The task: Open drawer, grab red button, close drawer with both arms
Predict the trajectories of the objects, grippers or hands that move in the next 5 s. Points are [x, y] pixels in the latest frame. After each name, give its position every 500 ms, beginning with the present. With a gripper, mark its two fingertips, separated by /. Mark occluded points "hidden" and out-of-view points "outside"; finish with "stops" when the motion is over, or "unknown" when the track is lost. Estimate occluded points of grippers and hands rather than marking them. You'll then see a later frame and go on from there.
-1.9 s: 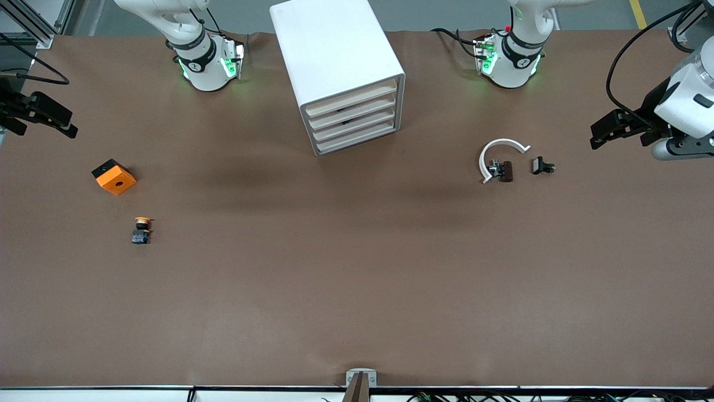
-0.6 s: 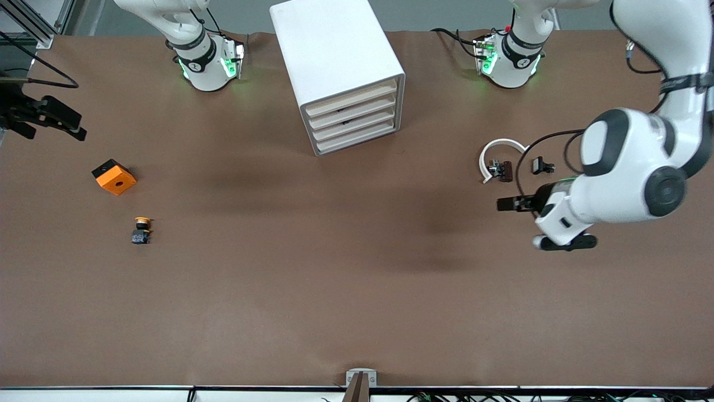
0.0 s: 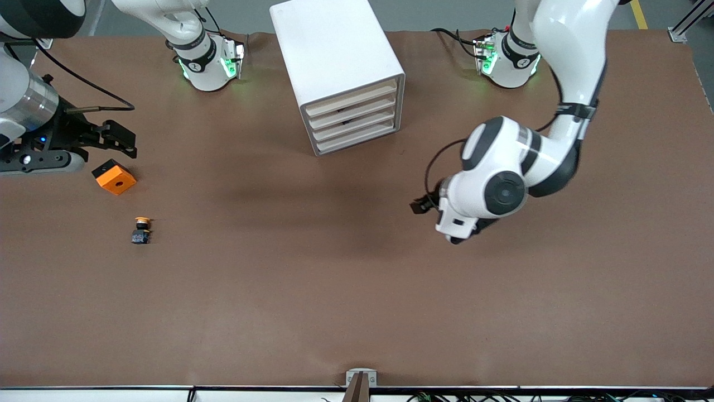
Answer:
white drawer: [349, 105] [349, 105] [349, 105] [349, 105] [349, 105] [349, 105] [349, 105] [352, 112] [357, 123] stops
robot's left gripper: [416, 202]/[444, 185] [378, 179]/[395, 152] [377, 152]/[382, 122] [372, 144]/[375, 118] [363, 143]/[364, 119] [355, 124]/[355, 107] [358, 112]/[357, 109] [367, 132]/[366, 129] [370, 151]/[370, 144] [387, 193]/[389, 166] [417, 242]/[427, 210]
robot's right gripper: [90, 158]/[134, 154] [104, 163]/[148, 159] [132, 160]/[175, 157] [178, 143]/[221, 142] [207, 130]/[248, 131] [250, 120]/[290, 124] [294, 110]/[331, 120] [298, 110]/[333, 125] [307, 113]/[338, 132] [320, 120]/[348, 140] [337, 117]/[363, 136]

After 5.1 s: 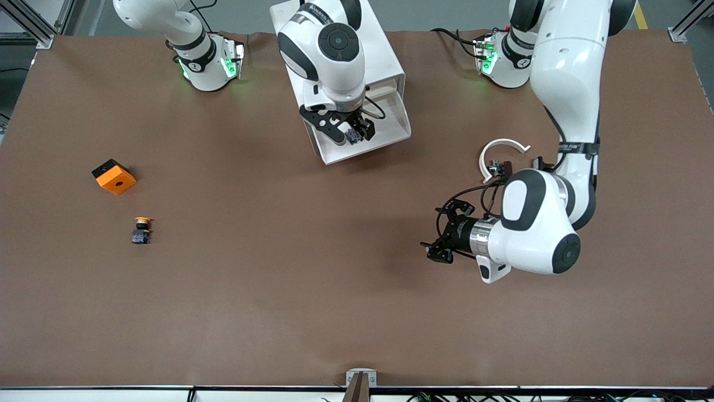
white drawer: [358, 127] [358, 127] [358, 127] [358, 127] [358, 127] [358, 127] [358, 127] [357, 123] [353, 114] [349, 105] [349, 105]
red push button: [360, 131] [360, 131] [360, 131] [360, 131] [360, 131] [351, 135] [307, 153] [225, 190] [174, 225] [168, 238] [171, 238]
robot's left gripper: [422, 243]/[435, 212] [428, 242]/[452, 219] [422, 233]/[450, 215] [422, 223]/[451, 210] [422, 232]/[453, 221] [416, 227]/[448, 217] [383, 198]/[415, 193] [365, 168]/[394, 164] [351, 139]/[381, 136] [349, 126]/[378, 124] [349, 127]/[378, 124]
robot's right gripper: [336, 118]/[362, 136] [340, 122]/[363, 142] [340, 126]/[362, 145] [340, 127]/[362, 147] [348, 132]/[359, 142] [345, 134]/[355, 144] [297, 153]/[310, 162] [202, 200]/[218, 203] [162, 241]/[176, 240] [160, 249]/[174, 248] [164, 248]/[178, 247]

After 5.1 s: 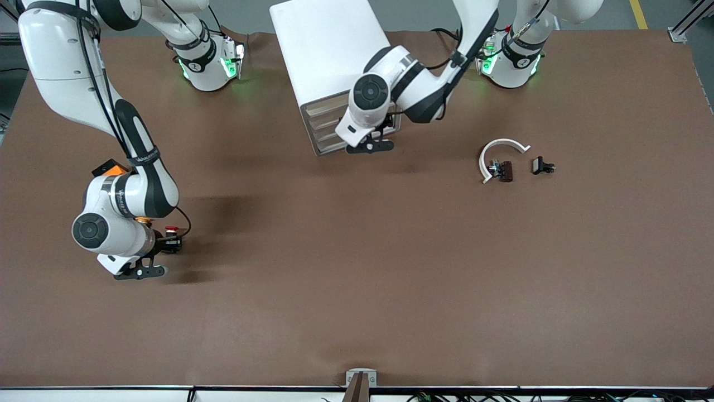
robot's left gripper: [350, 130]/[379, 127] [386, 191]/[416, 181] [453, 226]/[485, 212] [526, 213]/[565, 205] [569, 178]/[612, 171] [591, 162]/[636, 157] [600, 151]/[645, 147] [601, 150]/[646, 145] [606, 146]/[652, 141] stops
robot's right gripper: [163, 248]/[177, 247] [162, 246]/[175, 244] [161, 242]/[175, 241] [149, 242]/[179, 239] [144, 224]/[179, 222] [128, 193]/[168, 191] [100, 172]/[144, 171] [86, 164]/[132, 163] [83, 162]/[129, 162] [82, 160]/[127, 160] [75, 152]/[120, 152]

